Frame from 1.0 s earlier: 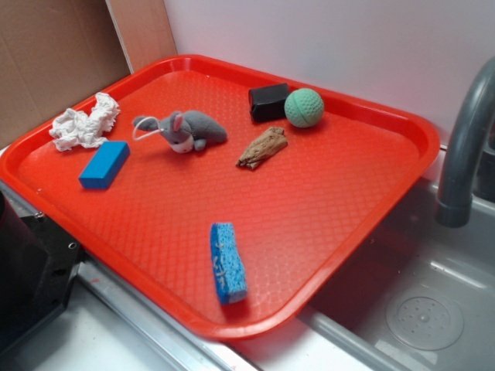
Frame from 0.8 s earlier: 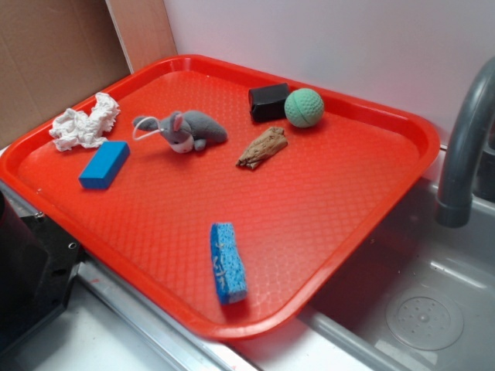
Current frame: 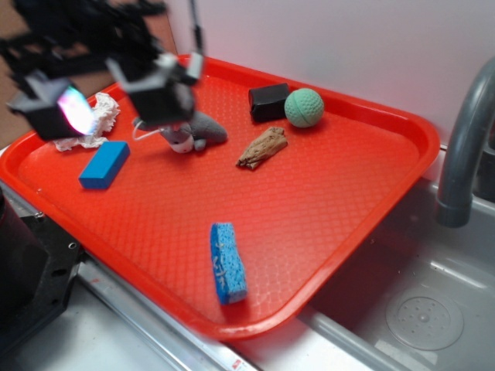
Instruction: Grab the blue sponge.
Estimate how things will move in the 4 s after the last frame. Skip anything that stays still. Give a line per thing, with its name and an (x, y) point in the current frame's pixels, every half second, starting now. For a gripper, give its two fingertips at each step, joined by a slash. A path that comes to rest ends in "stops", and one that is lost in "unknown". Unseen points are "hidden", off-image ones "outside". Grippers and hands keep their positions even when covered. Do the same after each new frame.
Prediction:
blue sponge: (228, 263) (228, 263) (224, 265) (222, 264) (220, 260) (220, 260) (220, 260) (218, 259) (205, 243)
robot's right gripper: (86, 129)/(165, 116) (186, 213)/(261, 211) (185, 252)/(257, 257) (184, 255)/(256, 260) (231, 216)/(276, 222) (198, 125)/(228, 129) (181, 193)/(217, 238) (202, 242)/(229, 292) (188, 242)/(203, 268)

